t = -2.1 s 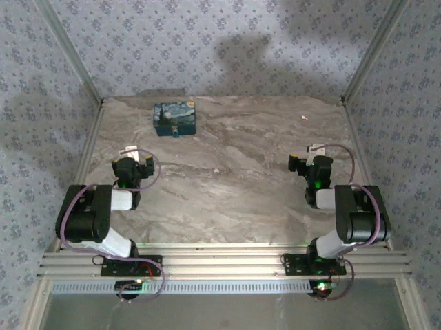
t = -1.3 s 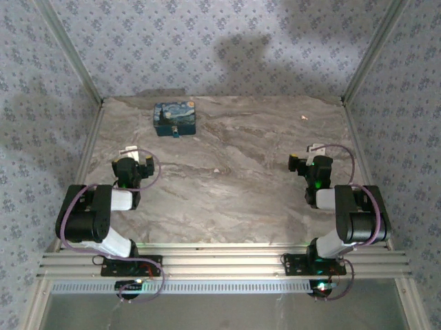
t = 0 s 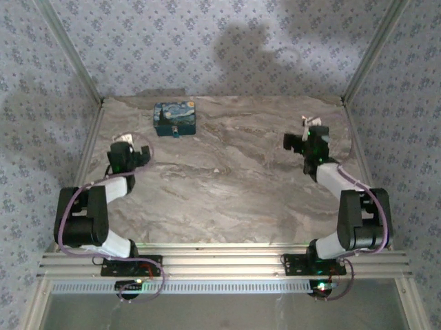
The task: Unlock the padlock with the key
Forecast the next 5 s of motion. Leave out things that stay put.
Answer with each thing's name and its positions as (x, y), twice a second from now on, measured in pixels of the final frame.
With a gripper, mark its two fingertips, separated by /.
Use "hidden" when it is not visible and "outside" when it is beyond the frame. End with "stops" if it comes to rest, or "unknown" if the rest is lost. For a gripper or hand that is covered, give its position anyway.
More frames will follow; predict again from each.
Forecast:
blue Starry Night box: (174, 119) (174, 119) (174, 119) (203, 131) (213, 143) stops
small blue padlock: (176, 133) (176, 133) (176, 133) (204, 147) (212, 159) stops
robot's left gripper: (119, 152)/(142, 148) (126, 110)/(144, 102) (153, 114)/(164, 108) (184, 134)/(195, 130) (194, 144)/(205, 141) (182, 143)/(195, 141) (180, 139)/(194, 137) (182, 140)/(196, 138) (184, 141)/(197, 139) (216, 131)/(229, 130) (244, 130)/(256, 130)
robot's right gripper: (290, 136)/(314, 137) (257, 111)/(277, 116) (231, 122)/(246, 126) (233, 133)/(248, 138) (226, 136)/(239, 140) (248, 118)/(263, 122) (274, 113)/(287, 119) (284, 106)/(298, 111) (280, 112)/(294, 117) (279, 103)/(295, 109) (275, 109)/(291, 113)

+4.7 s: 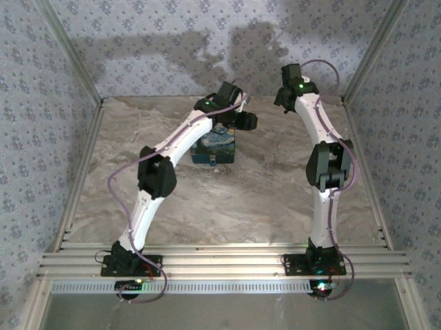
robot's left gripper: (241, 124)/(253, 124) (240, 136)/(253, 136) (233, 143)/(246, 144) (233, 140)/(246, 142) (228, 143)/(242, 146) (215, 146)/(229, 148) (210, 146)/(224, 148) (201, 142)/(215, 144) (199, 144)/(214, 147) stops
robot's right gripper: (283, 101)/(298, 107) (264, 102)/(281, 103) (271, 110)/(287, 107) (282, 108)/(300, 106) (290, 96)/(308, 97) (297, 99)/(313, 103) (295, 105)/(312, 108) (286, 103)/(305, 101) (280, 109)/(298, 104) (283, 118)/(301, 113) (282, 127)/(298, 120)

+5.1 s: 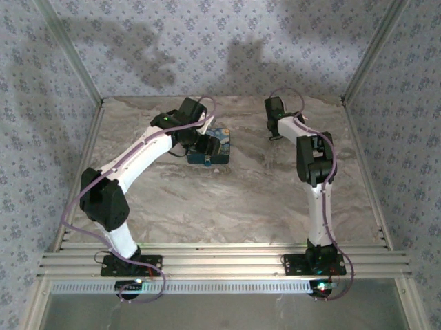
robot's left gripper: (201, 145)/(215, 149) (202, 146)/(217, 150) (206, 146)/(221, 150) (206, 147)/(222, 152) (205, 149)/(220, 154) (204, 151)/(220, 156) (204, 152)/(219, 157) (197, 155)/(213, 160) (193, 154)/(209, 159) stops
robot's right gripper: (282, 127)/(299, 120) (284, 130)/(302, 123) (282, 111)/(300, 112) (292, 115)/(304, 124) (294, 111)/(303, 121) (294, 111)/(304, 120) (295, 105)/(308, 113) (293, 109)/(306, 117) (296, 114)/(302, 118) (295, 126)/(295, 126) (279, 135)/(279, 135)

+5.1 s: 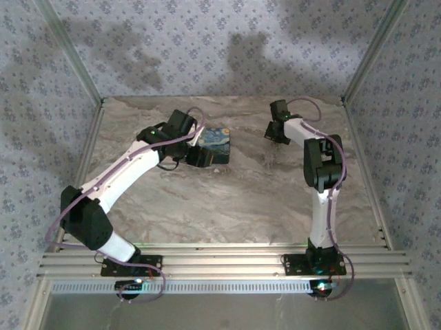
robot's left gripper: (191, 156)/(207, 160) (193, 159)/(209, 160) (198, 155)/(212, 155) (199, 152)/(211, 150) (203, 153)/(210, 150) (199, 158)/(206, 150) (210, 164)/(216, 156) (214, 159)/(215, 159) (214, 154)/(214, 154) (221, 153)/(221, 153) (222, 155)/(222, 155)
robot's right gripper: (276, 137)/(276, 137) (267, 135)/(267, 135) (233, 149)/(233, 149) (223, 157)/(223, 157) (221, 159)/(221, 159) (215, 165)/(215, 165) (213, 164)/(213, 164) (213, 168)/(214, 166) (227, 163)/(233, 158) (215, 170)/(218, 165) (215, 167)/(216, 166)

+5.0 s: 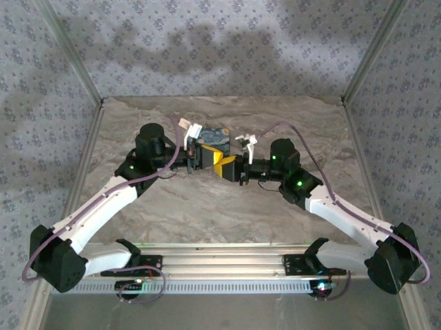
small silver keys: hidden hidden hidden hidden hidden hidden (216, 166) (217, 169) (218, 172) (217, 174) (216, 178)
robot's left gripper: (222, 155)/(222, 155) (222, 154)/(224, 157) (208, 149)/(212, 151) (211, 159)/(212, 160) (211, 160)/(212, 160) (211, 163)/(211, 163) (213, 165)/(213, 165) (215, 169)/(215, 169) (215, 171)/(215, 171) stops
robot's right gripper: (215, 167)/(216, 166) (213, 167)/(213, 167) (213, 165)/(213, 165) (212, 165)/(212, 165) (211, 165)/(211, 165) (210, 169)/(211, 167) (224, 159)/(227, 157) (218, 162)/(221, 160) (213, 163)/(216, 162) (214, 164)/(218, 163) (211, 166)/(211, 166)

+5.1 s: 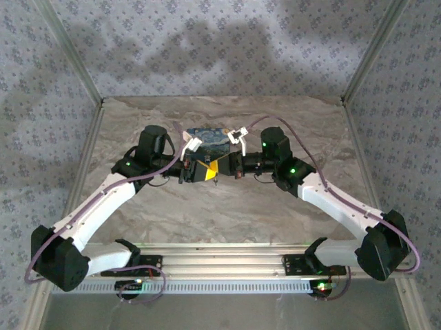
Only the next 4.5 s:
small silver keys: (216, 179) (215, 168) (218, 158) (218, 153) hidden hidden hidden hidden hidden hidden
robot's left gripper: (214, 174)/(214, 174) (203, 156)/(206, 157) (215, 152)/(216, 152) (216, 153)/(216, 153) (215, 153)/(215, 153) (191, 161)/(191, 161) (173, 182)/(173, 182) (170, 185)/(170, 185) (171, 187)/(171, 187) (190, 183)/(190, 183)
robot's right gripper: (211, 166)/(211, 166) (219, 155)/(219, 155) (217, 145)/(217, 145) (218, 141)/(218, 141) (217, 142)/(217, 142) (219, 143)/(230, 145) (199, 170)/(214, 169) (201, 164)/(214, 164) (207, 161)/(211, 161) (221, 168)/(224, 168)

